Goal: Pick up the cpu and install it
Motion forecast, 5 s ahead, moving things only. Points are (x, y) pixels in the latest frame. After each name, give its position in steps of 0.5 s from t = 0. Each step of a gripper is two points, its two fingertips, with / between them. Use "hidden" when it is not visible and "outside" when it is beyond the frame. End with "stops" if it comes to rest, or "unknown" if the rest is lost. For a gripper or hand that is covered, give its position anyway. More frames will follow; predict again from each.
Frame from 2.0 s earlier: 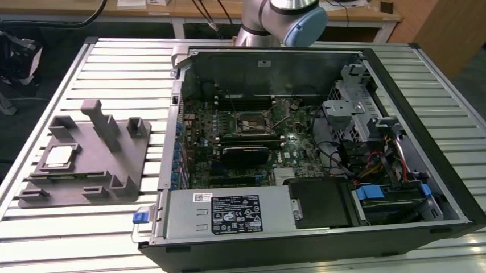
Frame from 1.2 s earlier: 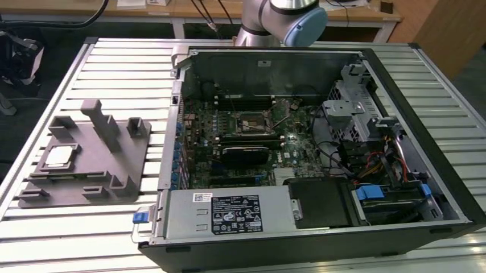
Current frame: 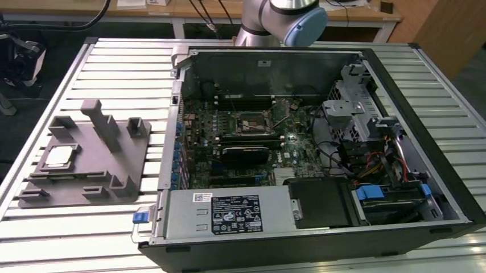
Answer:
gripper: (40, 99)/(40, 99) (42, 102)/(42, 102) (42, 102)/(42, 102) (43, 104)/(42, 104) (44, 106)/(44, 106) (44, 107)/(44, 107) (45, 107)/(44, 107) (45, 108)/(45, 108) (46, 111)/(46, 111) (47, 113)/(46, 113) (48, 116)/(47, 116)

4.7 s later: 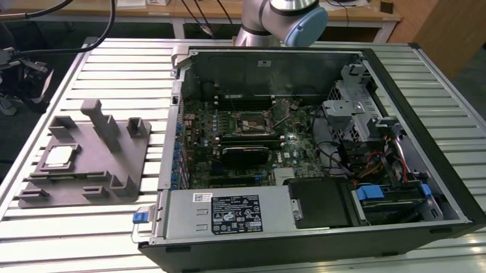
gripper: (47, 114)/(47, 114) (48, 117)/(48, 117) (50, 121)/(50, 121) (51, 124)/(51, 124) (52, 129)/(52, 129) (54, 133)/(53, 133) (55, 138)/(55, 138) (57, 141)/(56, 141) (58, 143)/(58, 143) (60, 145)/(59, 145) (61, 147)/(60, 147)

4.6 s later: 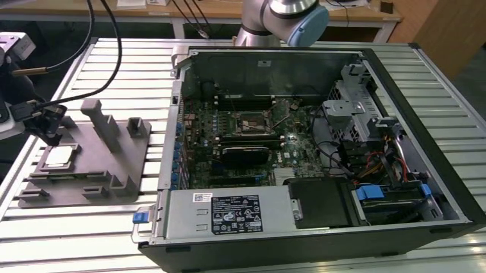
gripper: (60, 145)/(60, 145) (61, 148)/(60, 148) (61, 150)/(60, 150) (61, 152)/(60, 152) (61, 154)/(61, 154) (61, 156)/(60, 156) stops

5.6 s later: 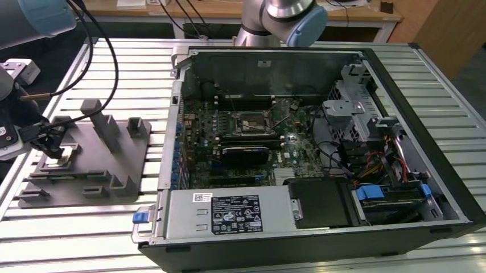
gripper: (62, 158)/(62, 158) (67, 158)/(57, 158) (71, 158)/(52, 158) (73, 158)/(49, 158) stops

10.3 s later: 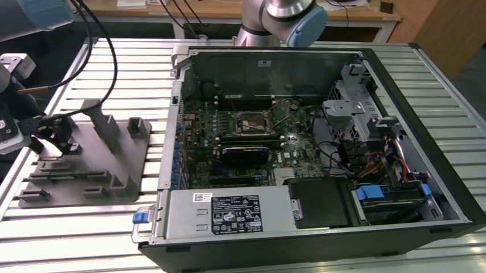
silver square CPU: (52, 149) (49, 147) (47, 145) (43, 141) (39, 138) (35, 134) (31, 130) (26, 126) (21, 120) (15, 114) (11, 110)
gripper: (71, 154)/(48, 154) (68, 152)/(46, 152) (66, 149)/(44, 150) (64, 146)/(41, 147) (61, 143)/(38, 144) (58, 140)/(34, 140) (54, 135)/(30, 136) (50, 130)/(25, 131) (46, 125)/(20, 126) (41, 119)/(14, 120) (36, 114)/(9, 114)

